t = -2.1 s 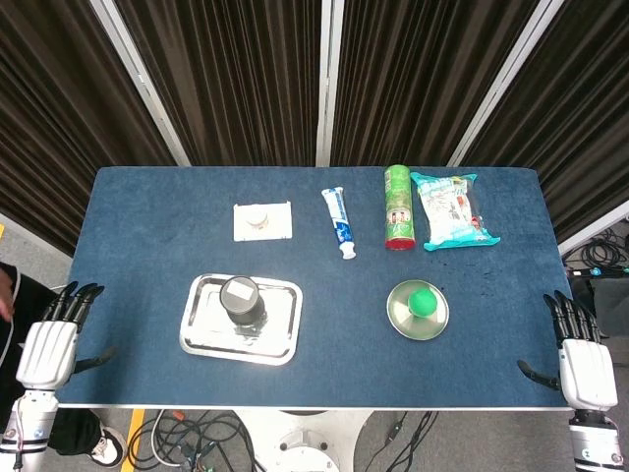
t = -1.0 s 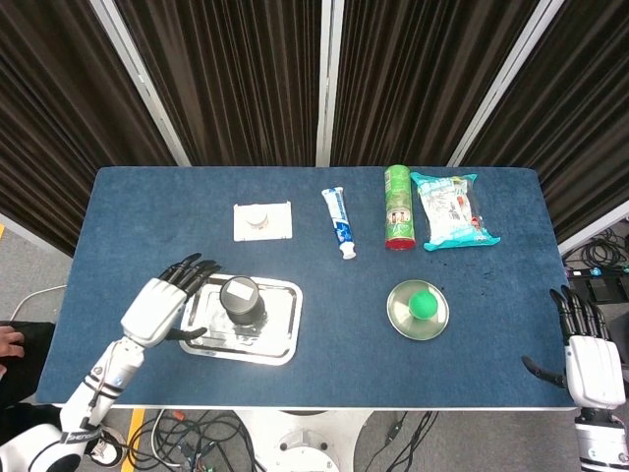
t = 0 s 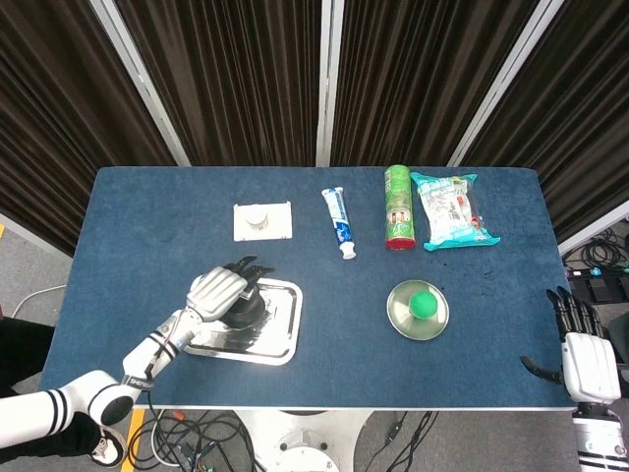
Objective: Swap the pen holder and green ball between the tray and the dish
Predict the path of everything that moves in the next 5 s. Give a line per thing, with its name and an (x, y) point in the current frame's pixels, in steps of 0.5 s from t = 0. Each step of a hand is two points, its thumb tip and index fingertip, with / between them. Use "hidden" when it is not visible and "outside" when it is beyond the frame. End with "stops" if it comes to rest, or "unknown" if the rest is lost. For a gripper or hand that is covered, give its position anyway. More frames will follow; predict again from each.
black cylindrical pen holder: (243, 300) (244, 301) (273, 290) (321, 279) (344, 280) stops
left robot hand: (239, 324)/(273, 269) (239, 322)/(265, 283) (267, 307)/(293, 275) (314, 298)/(342, 267) (336, 294)/(369, 264) (330, 297)/(373, 259) (303, 300)/(340, 253) (205, 305)/(214, 249) (155, 323)/(152, 263) (151, 326)/(144, 268) (153, 327)/(146, 269)
right robot hand: (521, 358)/(547, 290) (522, 358)/(547, 291) (522, 358)/(549, 291) (530, 359)/(560, 293) (532, 360)/(565, 295) (531, 359)/(564, 295) (523, 355)/(551, 289) (483, 340)/(489, 272) (441, 329)/(430, 265) (424, 327)/(411, 272) (418, 326)/(409, 285)

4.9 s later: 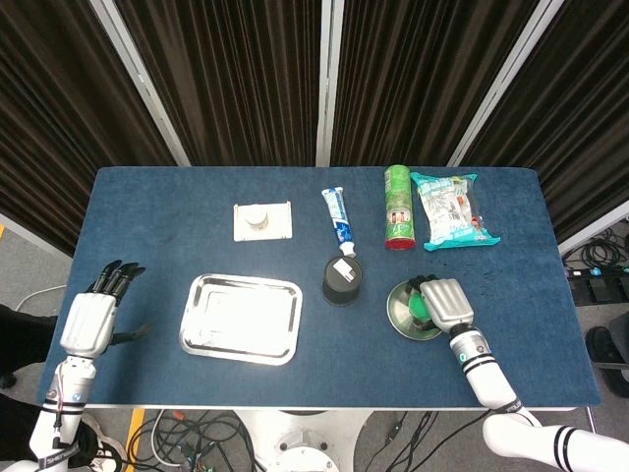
black cylindrical pen holder: (342, 281) (342, 281) (342, 281) (342, 281) (342, 281) (342, 281) (342, 281) (342, 281) (342, 281) (344, 279) (381, 271)
green ball: (423, 305) (425, 310) (424, 311) (391, 322) (360, 331) (345, 336) (350, 334) stops
left robot hand: (152, 326)/(145, 268) (153, 329)/(147, 270) (153, 328)/(148, 271) (141, 331)/(135, 272) (131, 335)/(127, 276) (126, 335)/(121, 278) (127, 335)/(121, 278) (127, 335)/(122, 277) (127, 335)/(122, 278) (125, 335)/(120, 277) (129, 335)/(126, 277)
right robot hand: (418, 325)/(409, 283) (418, 327)/(410, 290) (417, 327)/(408, 292) (384, 338)/(373, 303) (354, 347)/(341, 314) (341, 353)/(325, 322) (346, 350)/(328, 316) (359, 325)/(340, 270) (357, 308)/(332, 252) (349, 297)/(327, 256) (381, 295)/(366, 250)

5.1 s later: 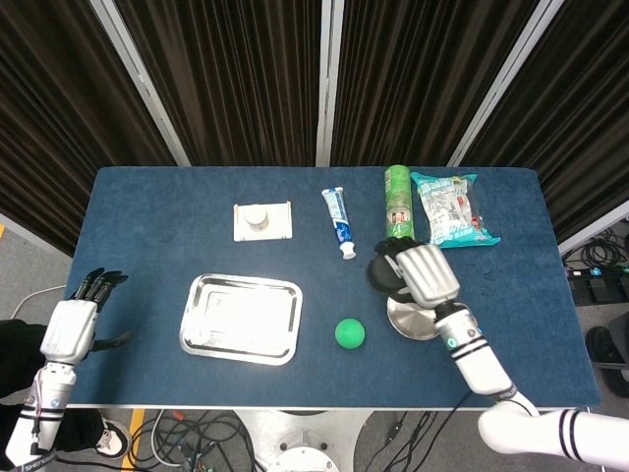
black cylindrical pen holder: (391, 269) (423, 298) stops
green ball: (350, 333) (350, 333) (350, 333) (350, 333) (350, 333) (350, 333) (350, 333) (347, 336) (343, 335) (270, 310) (238, 312)
left robot hand: (131, 334)/(128, 276) (137, 335)/(134, 278) (137, 336)/(135, 278) (165, 341)/(168, 283) (252, 351)/(273, 299) (325, 364)/(363, 322) (335, 363)/(372, 326) (343, 358)/(367, 333) (341, 355)/(363, 333) (275, 325)/(291, 296) (242, 330)/(253, 299)
right robot hand: (390, 295)/(376, 249) (422, 324)/(410, 278) (421, 325)/(403, 272) (436, 316)/(432, 247) (490, 297)/(515, 223) (527, 300)/(568, 231) (544, 303)/(588, 233) (543, 304)/(587, 234) (543, 303)/(587, 233) (535, 303)/(575, 233) (522, 303)/(560, 234)

